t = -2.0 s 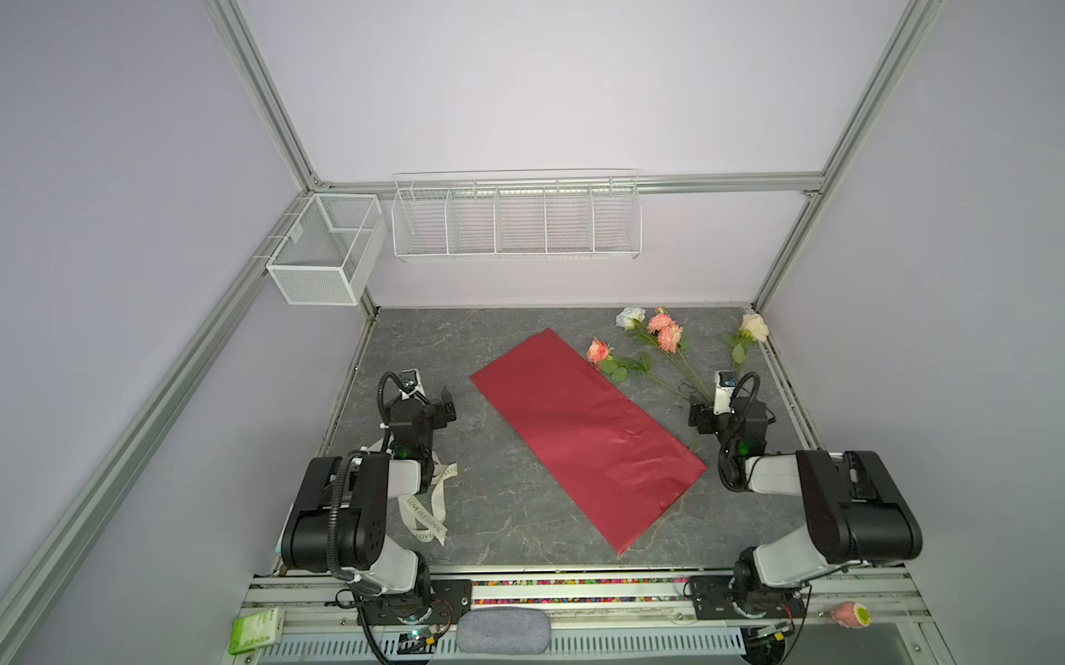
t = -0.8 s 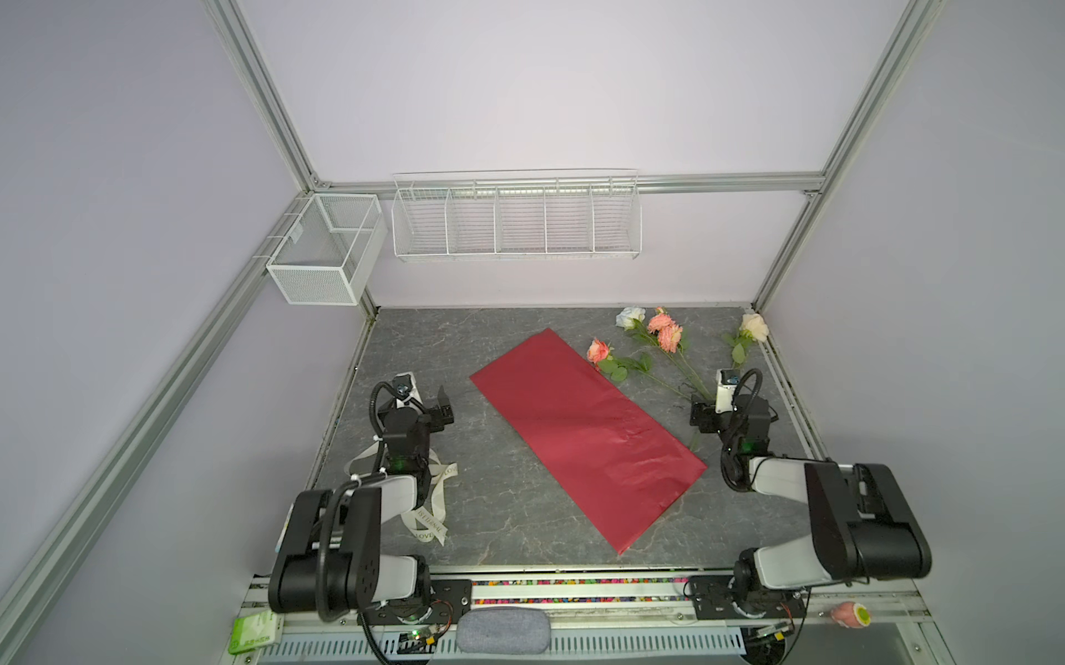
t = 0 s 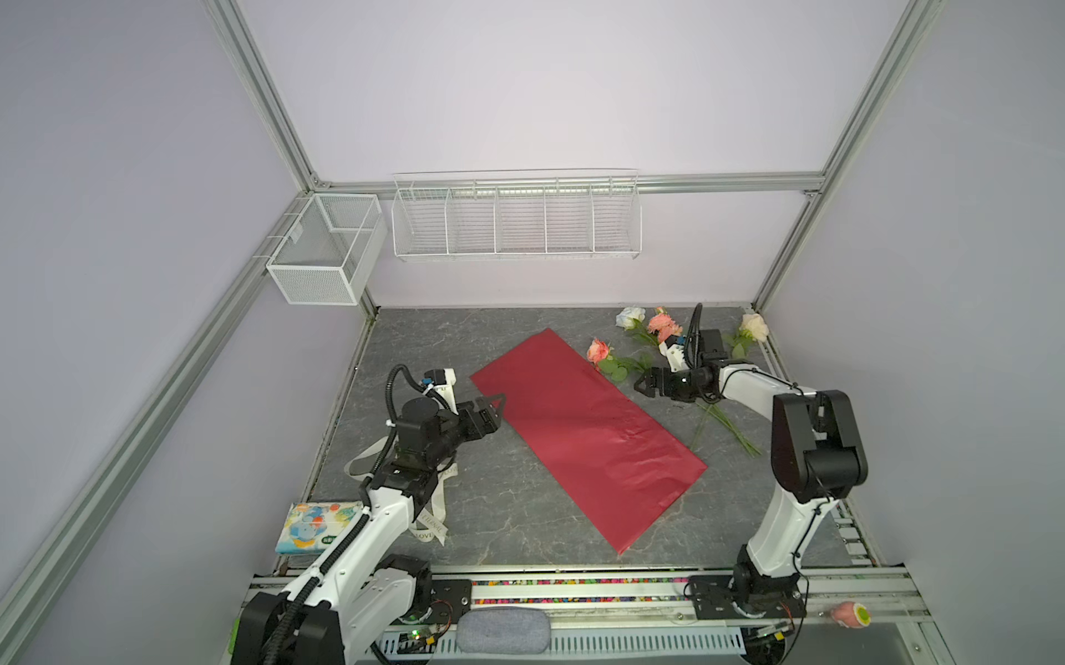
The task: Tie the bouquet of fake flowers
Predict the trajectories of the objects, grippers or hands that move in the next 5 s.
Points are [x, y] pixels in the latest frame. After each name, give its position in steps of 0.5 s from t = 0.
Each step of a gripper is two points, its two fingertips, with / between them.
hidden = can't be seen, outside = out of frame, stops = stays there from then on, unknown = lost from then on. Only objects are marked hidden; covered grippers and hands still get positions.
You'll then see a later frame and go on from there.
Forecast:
dark red wrapping paper: [587, 436] [587, 436] [587, 436] [587, 436] [587, 436] [587, 436] [587, 436] [587, 436] [593, 434] [603, 430] [612, 427]
peach double-bloom flower: [686, 366] [686, 366] [687, 365] [690, 364] [692, 362] [694, 359] [701, 359] stops
pink rose: [642, 376] [644, 375] [646, 374] [647, 374] [647, 374] [658, 366] [669, 360] stops
pale blue-white flower: [676, 366] [676, 366] [677, 367] [681, 369] [684, 371] [685, 369] [694, 366] stops
left gripper: [504, 396]/[499, 416] [543, 426]/[535, 443] [561, 430]/[554, 444] [558, 433]/[552, 446] [556, 436]/[551, 447] [558, 433]/[553, 446] [556, 427]/[551, 440] [545, 424]/[541, 436] [544, 420]/[541, 429] [552, 415]/[549, 422] [561, 409]/[557, 414]
right gripper: [634, 382]/[642, 394] [659, 389]/[667, 399] [673, 400]/[681, 409] [653, 391]/[661, 401] [635, 379]/[643, 389] [643, 362]/[651, 372] [648, 366]/[657, 376] [646, 390]/[654, 398] [642, 404]/[650, 411] [640, 409]/[646, 415] [637, 414]/[642, 419]

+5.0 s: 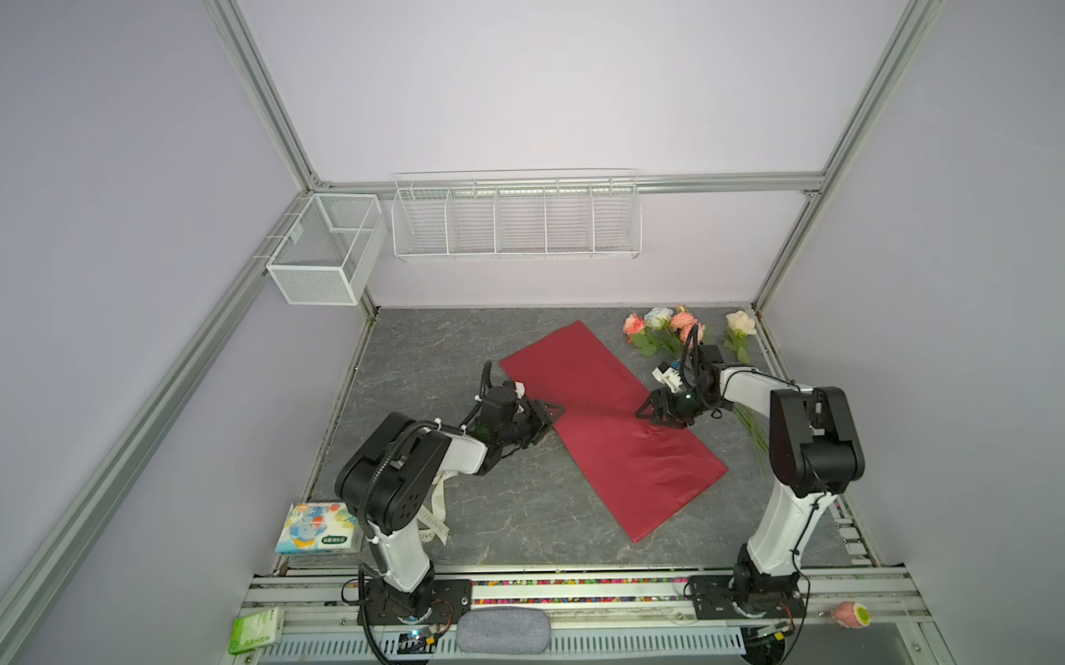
dark red wrapping paper: [612, 427] [608, 423] [568, 418] [537, 422] [528, 427] [521, 432] [536, 429] [551, 427] [559, 420] stops
left gripper: [561, 409]/[557, 414] [558, 398]/[556, 403] [520, 383]/[519, 388] [497, 373]/[496, 378] [491, 367]/[489, 372] [471, 363]/[470, 369] [482, 385]/[479, 392] [492, 407]/[489, 415] [498, 407]/[495, 415] [500, 402]/[497, 413] [493, 419]/[491, 430]
right gripper: [637, 414]/[642, 419] [637, 403]/[641, 408] [614, 449]/[619, 454] [590, 483]/[595, 488] [585, 472]/[589, 477] [606, 428]/[609, 434] [631, 413]/[635, 419] [657, 398]/[660, 403] [670, 396]/[674, 401] [655, 406]/[660, 412] [611, 431]/[616, 437]

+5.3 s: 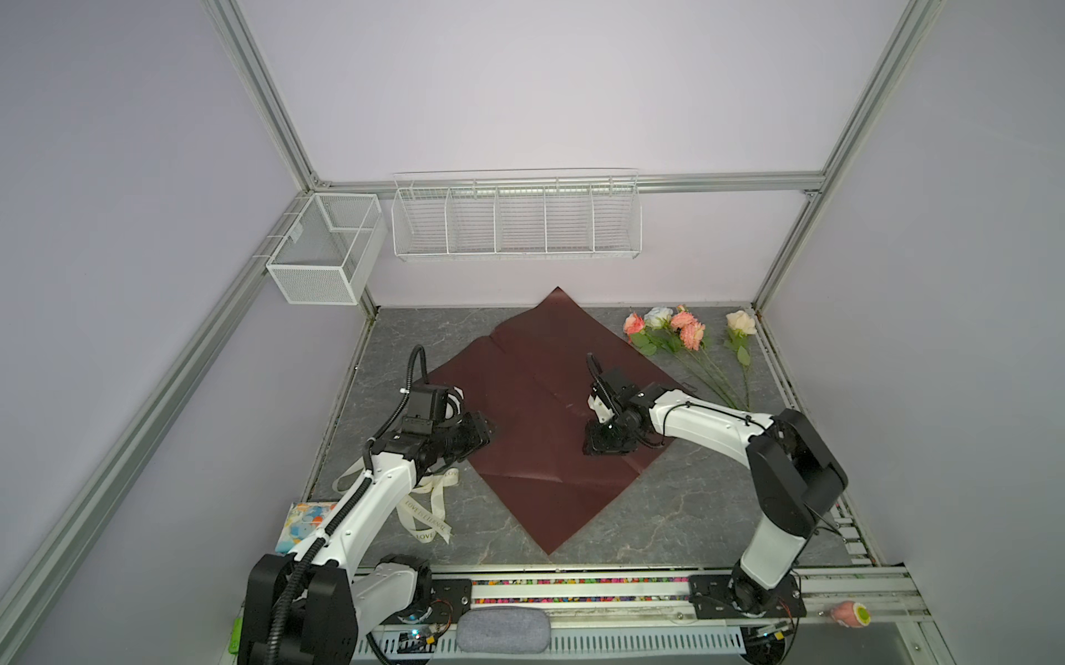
peach double-bloom flower: [707, 362] [707, 362] [707, 362] [707, 362] [707, 362] [706, 360] [703, 356] [648, 356] [561, 367] [545, 376] [544, 376]
left gripper: [489, 429]/[488, 441] [489, 441]/[486, 455] [508, 422]/[505, 438] [519, 407]/[518, 424] [525, 396]/[525, 415] [526, 395]/[526, 413] [523, 400]/[523, 418] [501, 412]/[503, 431] [474, 420]/[479, 439] stops
right gripper: [584, 446]/[589, 452] [603, 459]/[608, 466] [683, 404]/[689, 412] [713, 381]/[720, 390] [717, 378]/[724, 386] [712, 374]/[717, 381] [704, 374]/[708, 378] [646, 378]/[649, 381] [558, 387]/[562, 390] [542, 397]/[548, 400] [540, 398]/[549, 402]

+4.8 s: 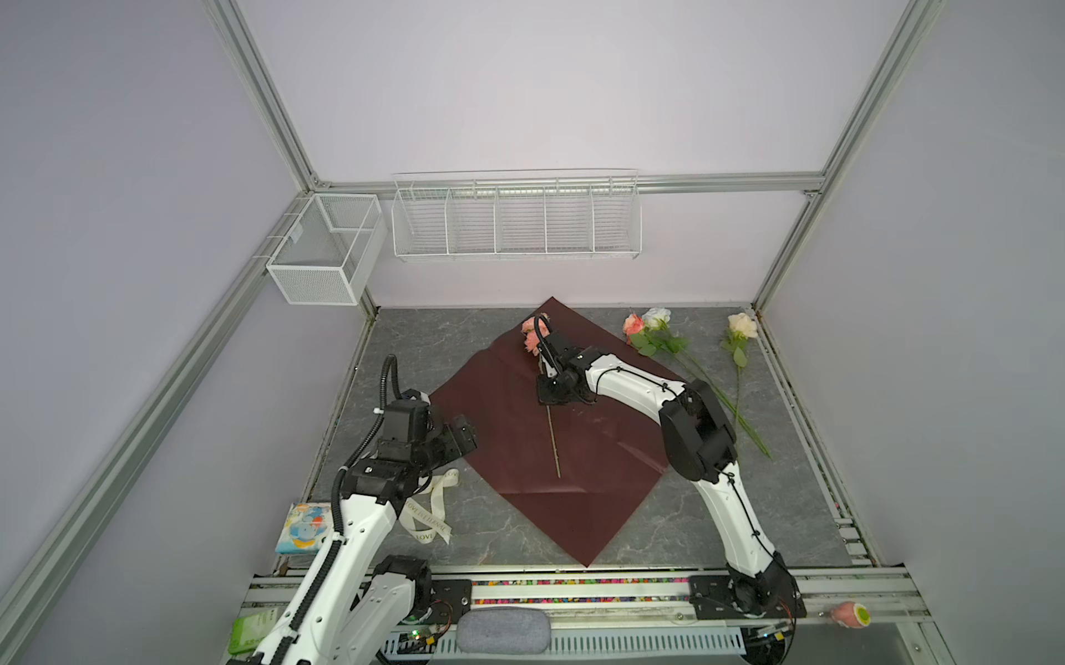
cream rose: [739, 369] [739, 369] [739, 369] [739, 369] [739, 369] [738, 369] [735, 361] [727, 337] [626, 356] [567, 371] [557, 375]
left gripper: [471, 424]/[476, 444] [471, 424]/[476, 444] [475, 421]/[480, 441] [508, 417]/[510, 437] [541, 410]/[541, 429] [565, 399]/[564, 417] [583, 399]/[582, 419] [549, 403]/[549, 423] [503, 414]/[507, 434] [493, 427]/[498, 446] [504, 426]/[508, 446]
right gripper: [541, 399]/[549, 402] [539, 398]/[549, 401] [535, 402]/[545, 406] [619, 385]/[627, 392] [703, 372]/[710, 381] [735, 378]/[743, 385] [728, 380]/[734, 385] [715, 368]/[719, 373] [624, 382]/[629, 386] [567, 389]/[574, 394] [583, 387]/[591, 393]

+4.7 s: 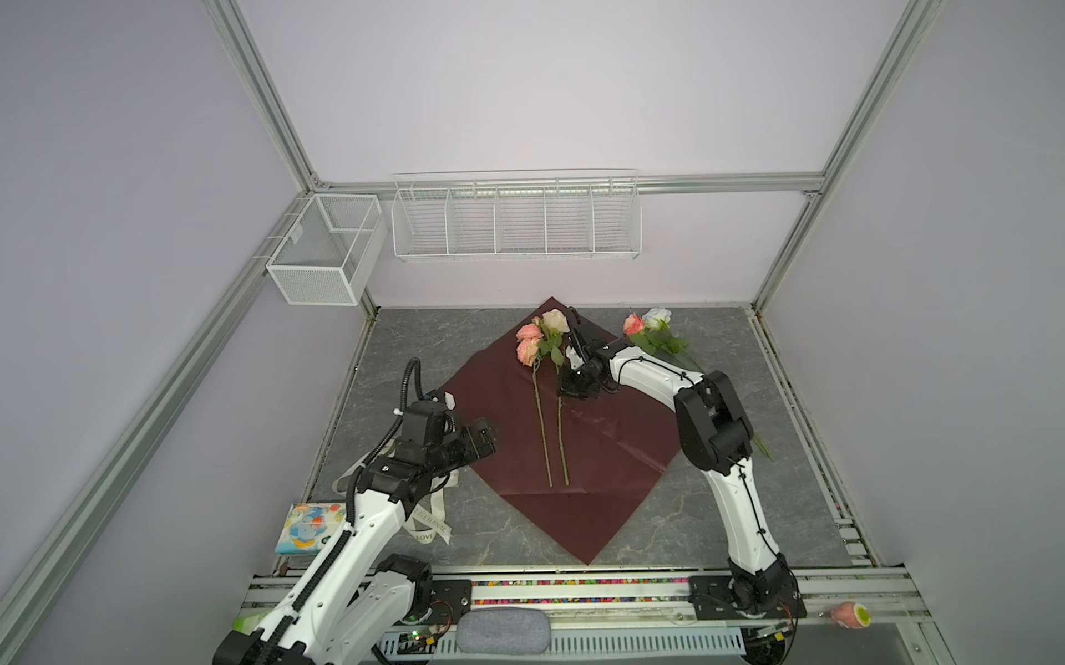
pink rose: [671, 361] [671, 361] [671, 361] [671, 361] [671, 361] [684, 361] [685, 348] [641, 352] [587, 371] stops
pale blue-white flower: [697, 367] [697, 367] [697, 367] [697, 367] [697, 367] [721, 366] [738, 366] stops
left gripper: [493, 429]/[498, 449] [512, 425]/[514, 445] [546, 416]/[546, 436] [560, 411]/[560, 431] [564, 407]/[564, 427] [559, 409]/[559, 429] [545, 414]/[546, 435] [520, 427]/[522, 448] [497, 443]/[500, 463] [513, 438]/[515, 459] [563, 419]/[562, 440]
right gripper: [557, 391]/[566, 396] [600, 384]/[607, 392] [671, 374]/[679, 382] [688, 370]/[697, 377] [686, 370]/[693, 376] [695, 377]/[701, 381] [689, 374]/[694, 377] [643, 377]/[648, 380] [590, 388]/[595, 392] [608, 381]/[615, 388] [693, 370]/[701, 378]

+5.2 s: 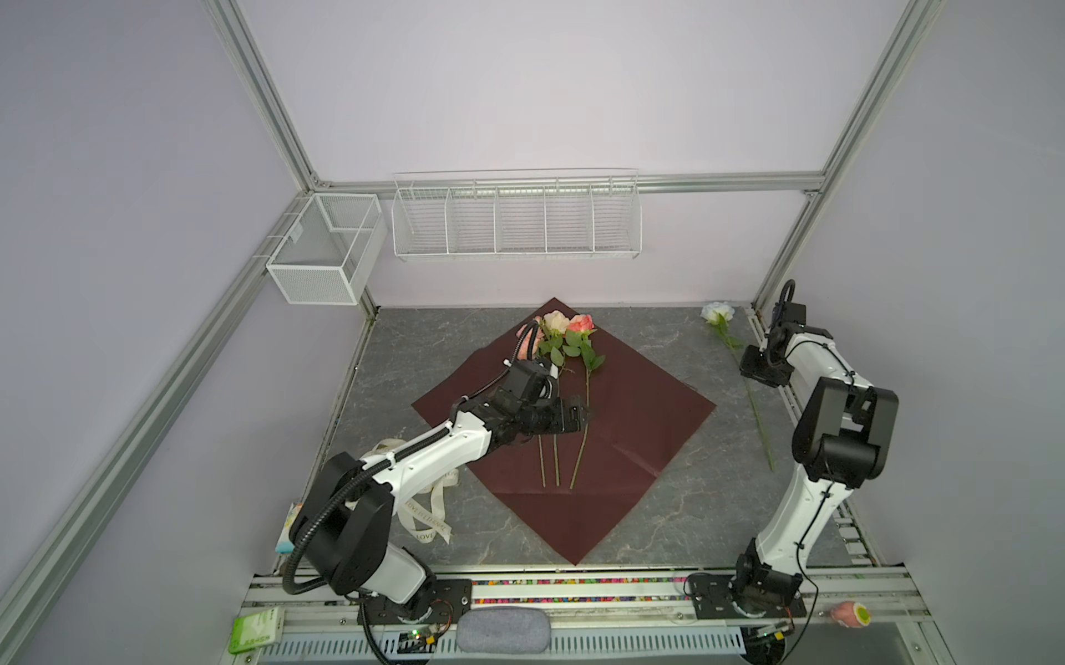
pale blue-white flower: [739, 366] [739, 366] [737, 366] [730, 371] [724, 396] [721, 382] [691, 374] [608, 366] [566, 376] stops
left gripper: [591, 409]/[589, 429] [622, 396]/[619, 416] [632, 392]/[629, 412] [621, 399]/[617, 421] [599, 411]/[597, 432] [569, 416]/[569, 437] [546, 427]/[546, 449] [516, 421]/[519, 441] [503, 428]/[506, 448] [504, 434]/[508, 454] [509, 456]/[513, 475]
right gripper: [740, 367]/[749, 376] [735, 361]/[743, 370] [726, 359]/[734, 366] [727, 372]/[734, 376] [722, 397]/[729, 401] [722, 384]/[727, 387] [692, 372]/[697, 377] [610, 366]/[615, 371] [570, 377]/[576, 382] [586, 399]/[594, 407] [601, 502]/[607, 514]

